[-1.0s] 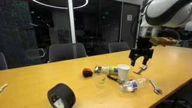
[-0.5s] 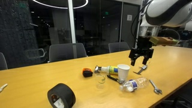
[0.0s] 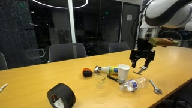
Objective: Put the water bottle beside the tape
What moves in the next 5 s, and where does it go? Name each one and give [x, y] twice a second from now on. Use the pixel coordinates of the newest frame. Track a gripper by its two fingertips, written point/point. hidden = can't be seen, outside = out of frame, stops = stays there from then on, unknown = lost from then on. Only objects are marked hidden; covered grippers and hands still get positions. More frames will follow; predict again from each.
clear plastic water bottle: [135, 84] [136, 84] [136, 84] [138, 84] [143, 86] [145, 88] [143, 85] [143, 65] [132, 49] [111, 45] [95, 52]
gripper: [145, 67]/[134, 68] [150, 76]/[135, 75] [152, 83]/[135, 81] [152, 84]/[136, 80] [153, 85]/[139, 81] [152, 89]/[142, 85] [148, 86]/[141, 84] [146, 65]/[139, 64] [137, 47]/[130, 47] [114, 44]/[108, 44] [98, 50]/[92, 51]

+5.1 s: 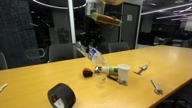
clear plastic water bottle: [91, 54] [76, 60] [65, 67] [66, 79] [67, 86] [69, 87] [71, 86] [74, 84] stops
gripper: [94, 52]/[88, 53] [77, 59]/[71, 60] [69, 67]/[63, 69] [70, 79]/[65, 81] [71, 84]/[65, 88] [74, 84]/[64, 91] [75, 84]/[65, 90] [85, 66]/[78, 71] [110, 43]/[105, 47] [148, 37]/[141, 41] [171, 45]/[158, 48]

